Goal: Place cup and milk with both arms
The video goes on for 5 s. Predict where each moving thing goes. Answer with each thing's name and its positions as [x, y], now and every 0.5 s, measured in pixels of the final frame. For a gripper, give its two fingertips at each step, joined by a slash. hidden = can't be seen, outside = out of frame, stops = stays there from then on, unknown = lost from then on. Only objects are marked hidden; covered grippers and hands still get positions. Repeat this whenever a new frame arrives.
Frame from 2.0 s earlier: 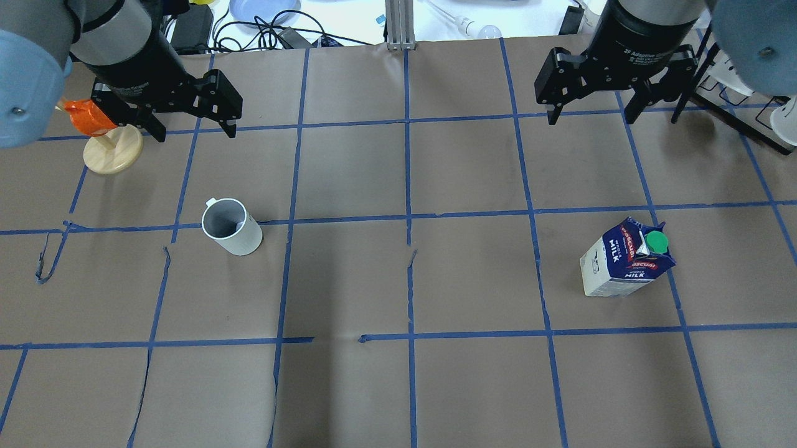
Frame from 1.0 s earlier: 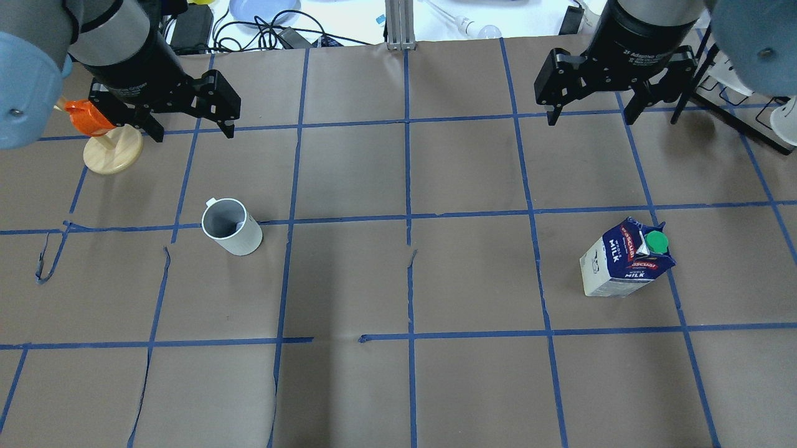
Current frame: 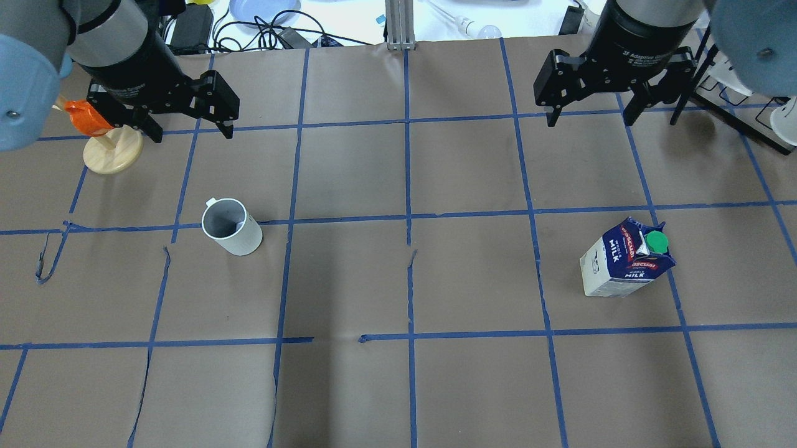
white mug: [232, 227] [232, 227] [232, 227] [232, 227] [232, 227] [232, 227] [232, 227] [232, 227] [236, 217] [278, 197] [344, 202]
blue and white milk carton: [625, 259] [625, 259] [625, 259] [625, 259] [625, 259] [625, 259] [626, 259] [628, 260] [634, 245] [625, 230] [573, 228]
robot's left gripper: [163, 138]/[228, 133] [162, 138]/[227, 133] [164, 138]/[229, 133] [160, 143]/[224, 138] [138, 177]/[194, 174] [161, 215]/[208, 212] [180, 224]/[220, 222] [198, 224]/[214, 223] [207, 219]/[209, 219] [251, 194]/[253, 194] [329, 201]/[331, 200]
robot's right gripper: [553, 118]/[625, 118] [553, 119]/[625, 118] [553, 119]/[624, 119] [570, 130]/[639, 125] [628, 165]/[692, 157] [635, 220]/[693, 216] [624, 247]/[681, 248] [632, 254]/[669, 254] [642, 242]/[669, 242] [635, 220]/[663, 220] [577, 218]/[606, 218]

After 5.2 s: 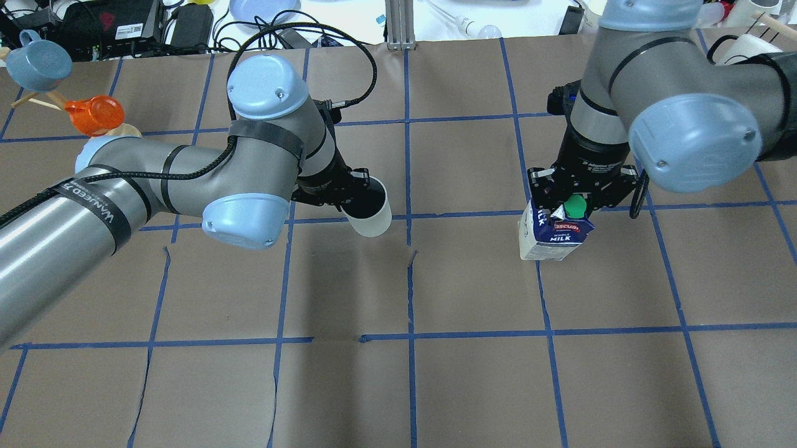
white mug: [366, 207] [380, 198] [390, 197] stops
blue and white milk carton: [553, 228] [528, 225] [522, 216] [513, 197] [487, 189] [458, 197] [445, 197] stops
robot's left gripper: [341, 205]/[343, 205] [356, 188]/[358, 188] [369, 196]/[371, 196] [375, 200]/[379, 199] [341, 184]/[374, 178] [252, 154]/[300, 151] [211, 128]/[265, 127] [184, 119]/[244, 118] [170, 132]/[232, 131] stops
robot's right gripper: [555, 219]/[583, 219] [522, 216]/[550, 216] [519, 213]/[548, 214] [512, 181]/[540, 181] [483, 174]/[509, 176] [449, 185]/[475, 187] [437, 189]/[462, 190] [432, 188]/[471, 189] [444, 146]/[498, 147] [532, 111]/[601, 104] [562, 123]/[630, 115]

